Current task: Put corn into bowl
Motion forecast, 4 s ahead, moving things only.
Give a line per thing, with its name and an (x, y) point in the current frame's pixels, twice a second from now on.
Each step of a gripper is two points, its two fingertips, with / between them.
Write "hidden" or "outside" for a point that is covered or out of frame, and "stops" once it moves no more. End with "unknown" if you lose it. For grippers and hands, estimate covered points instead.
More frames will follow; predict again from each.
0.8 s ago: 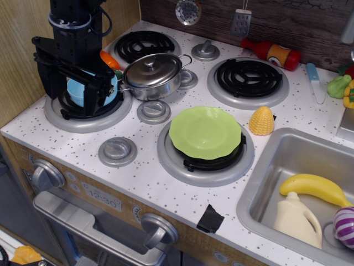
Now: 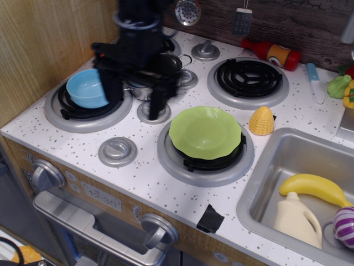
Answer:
yellow toy corn: (262, 121) (262, 121) (262, 121) (262, 121) (262, 121) (261, 122) (211, 78) (131, 59) (82, 65)
green plate: (205, 132) (205, 132) (205, 132) (205, 132) (205, 132) (205, 132) (195, 138) stops
black robot gripper: (114, 104)/(154, 119) (219, 94)/(263, 113) (263, 90)/(301, 110) (257, 100)/(292, 119) (251, 110)/(284, 128) (248, 117)/(274, 132) (199, 71)/(222, 89) (118, 53)/(140, 70) (68, 48)/(92, 67)

